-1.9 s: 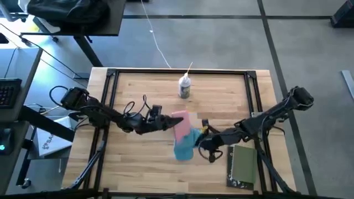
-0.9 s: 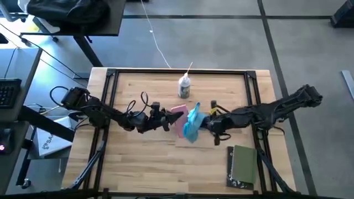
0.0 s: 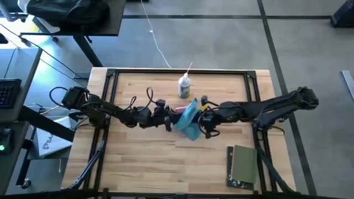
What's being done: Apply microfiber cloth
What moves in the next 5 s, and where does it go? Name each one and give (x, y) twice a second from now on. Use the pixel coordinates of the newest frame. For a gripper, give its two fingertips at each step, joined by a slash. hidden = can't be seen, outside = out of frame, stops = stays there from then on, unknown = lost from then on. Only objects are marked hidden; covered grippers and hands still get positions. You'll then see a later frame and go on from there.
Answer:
phone in pink case: (184, 116) (182, 114) (181, 117) (181, 124) (186, 125) (191, 126) (195, 123) stops
blue microfiber cloth: (189, 121) (186, 123) (190, 126) (202, 128) (197, 123) (192, 118) (187, 116) (198, 105) (196, 116) (199, 108) (203, 104)
left gripper: (186, 113)/(185, 117) (184, 112)/(183, 115) (183, 115)/(181, 118) (183, 125)/(182, 128) (188, 128)/(187, 130) (193, 130)/(191, 132) (196, 129)/(195, 131) stops
right gripper: (189, 117)/(190, 119) (186, 124)/(187, 127) (188, 129)/(189, 131) (195, 126)/(196, 129) (193, 124)/(194, 126) (190, 121)/(191, 124) (185, 118)/(186, 121) (197, 103)/(197, 106) (195, 117)/(196, 119) (197, 109)/(198, 111) (199, 104)/(200, 106)

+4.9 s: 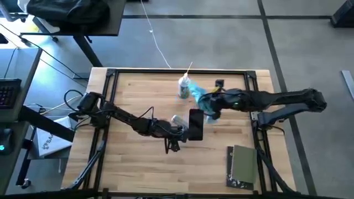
phone in pink case: (196, 125) (195, 124) (196, 122) (196, 120) (196, 124) (196, 122) (196, 120) (196, 118) (196, 125) (195, 133) (197, 126)
blue microfiber cloth: (202, 101) (204, 113) (205, 113) (206, 112) (203, 115) (203, 121) (199, 123) (193, 124) (199, 123) (216, 113) (209, 120)
left gripper: (196, 131)/(195, 133) (196, 130)/(195, 132) (197, 129)/(196, 131) (198, 127)/(197, 130) (199, 132)/(197, 134) (199, 129)/(198, 131) (199, 122)/(197, 125) (198, 114)/(196, 117) (200, 121)/(198, 123) (202, 126)/(198, 128) (202, 119)/(199, 120)
right gripper: (200, 102)/(200, 105) (197, 109)/(197, 112) (199, 112)/(200, 114) (202, 114)/(202, 117) (200, 114)/(201, 116) (202, 120)/(202, 123) (200, 124)/(200, 126) (197, 125)/(196, 128) (202, 122)/(201, 124) (218, 107)/(217, 110) (208, 114)/(208, 117)

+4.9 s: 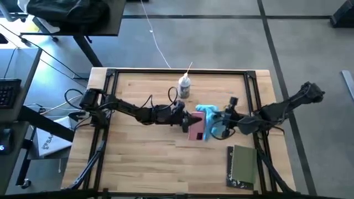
phone in pink case: (197, 126) (196, 125) (195, 130) (194, 134) (194, 133) (194, 127) (195, 119) (196, 121) stops
blue microfiber cloth: (210, 121) (206, 120) (204, 122) (201, 124) (195, 122) (201, 122) (212, 141) (204, 133) (201, 132) stops
left gripper: (202, 119)/(199, 121) (202, 118)/(199, 120) (201, 123)/(198, 125) (200, 128)/(197, 130) (199, 127)/(196, 129) (199, 119)/(196, 121) (200, 112)/(197, 114) (200, 116)/(197, 118) (199, 118)/(197, 122) (198, 120)/(197, 126) (197, 118)/(197, 128)
right gripper: (210, 114)/(209, 117) (204, 117)/(203, 119) (201, 119)/(200, 121) (197, 120)/(197, 122) (191, 120)/(191, 123) (201, 122)/(200, 124) (207, 133)/(207, 136) (205, 122)/(205, 131) (201, 115)/(200, 127) (197, 118)/(197, 128) (198, 119)/(198, 126)

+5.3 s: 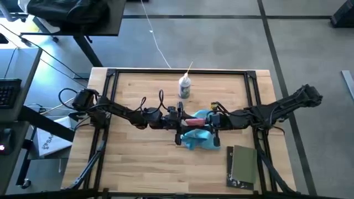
phone in pink case: (195, 122) (194, 119) (189, 116) (184, 114) (183, 114) (182, 115) (182, 117) (181, 118) (181, 117) (183, 114) (183, 114)
blue microfiber cloth: (201, 132) (201, 132) (201, 131) (201, 131) (201, 131) (201, 130) (201, 130) (202, 129) (196, 111) (191, 116) (190, 113)
left gripper: (197, 117)/(197, 128) (196, 114)/(196, 125) (191, 117)/(190, 122) (186, 119)/(184, 121) (185, 119)/(183, 121) (185, 119)/(183, 121) (184, 121)/(183, 123) (184, 123)/(182, 125) (184, 122)/(183, 124) stops
right gripper: (198, 120)/(198, 125) (198, 118)/(198, 123) (196, 121)/(195, 129) (195, 122)/(193, 133) (200, 117)/(197, 129) (200, 117)/(198, 129) (196, 120)/(194, 131) (197, 123)/(196, 126) (192, 112)/(191, 114) (184, 112)/(184, 115) (182, 107)/(181, 110)

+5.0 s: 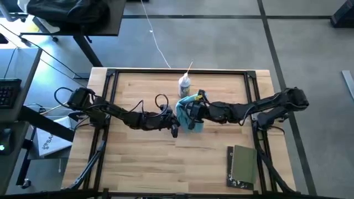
phone in pink case: (183, 114) (184, 114) (183, 113) (183, 113) (183, 112) (184, 111) (186, 109) (188, 111) (188, 110) (188, 108) (188, 106)
blue microfiber cloth: (190, 113) (192, 115) (191, 110) (191, 110) (191, 114) (193, 118) (199, 117) (201, 122) (203, 119) (204, 115) (204, 110)
left gripper: (186, 120)/(184, 122) (186, 119)/(185, 122) (186, 118)/(184, 120) (185, 115)/(184, 118) (184, 112)/(184, 115) (184, 108)/(185, 112) (186, 106)/(186, 109) (188, 107)/(188, 111) (189, 107)/(189, 110) stops
right gripper: (182, 107)/(181, 110) (184, 115)/(184, 118) (184, 112)/(184, 115) (185, 111)/(184, 114) (186, 114)/(186, 116) (187, 115)/(188, 118) (186, 114)/(188, 117) (190, 119)/(191, 121) (192, 119)/(193, 121) (195, 118)/(196, 121) (197, 117)/(198, 120)

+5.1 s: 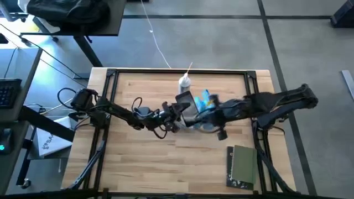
phone in pink case: (188, 106) (188, 107) (188, 107) (188, 110) (189, 115) (190, 117) (191, 114) (185, 109) (168, 118) (149, 117) (145, 120)
blue microfiber cloth: (205, 109) (198, 109) (195, 109) (200, 120) (200, 119) (199, 120) (195, 123) (195, 127) (222, 120) (221, 124) (224, 126)
left gripper: (190, 104)/(189, 107) (191, 105)/(189, 108) (190, 104)/(189, 107) (190, 107)/(189, 111) (190, 111)/(189, 115) (191, 113)/(190, 116) (192, 109)/(191, 112) (187, 105)/(186, 108) (169, 114)/(168, 117) (150, 113)/(149, 117) (147, 117)/(146, 122)
right gripper: (197, 117)/(199, 119) (191, 112)/(192, 114) (187, 117)/(188, 120) (194, 114)/(194, 117) (191, 115)/(192, 117) (194, 116)/(194, 118) (191, 124)/(192, 127) (198, 129)/(197, 131) (222, 120)/(220, 122) (226, 121)/(224, 124) (226, 121)/(225, 125)

